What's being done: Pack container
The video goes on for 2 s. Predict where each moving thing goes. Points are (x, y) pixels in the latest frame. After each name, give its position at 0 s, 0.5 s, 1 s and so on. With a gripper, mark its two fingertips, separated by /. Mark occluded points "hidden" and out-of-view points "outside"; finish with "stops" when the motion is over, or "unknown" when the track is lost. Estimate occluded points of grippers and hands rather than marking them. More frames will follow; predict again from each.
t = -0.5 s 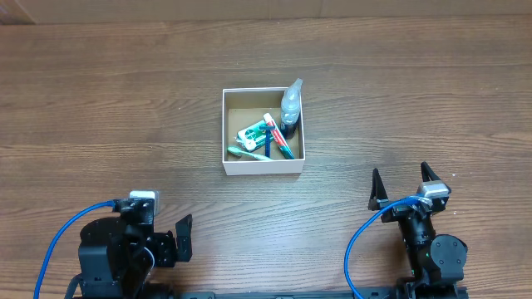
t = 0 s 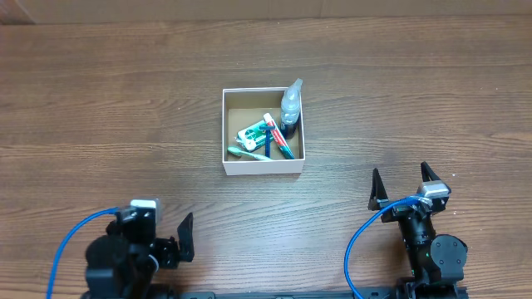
robot's left gripper: (144, 212)/(190, 215) (148, 172)/(194, 180) stops

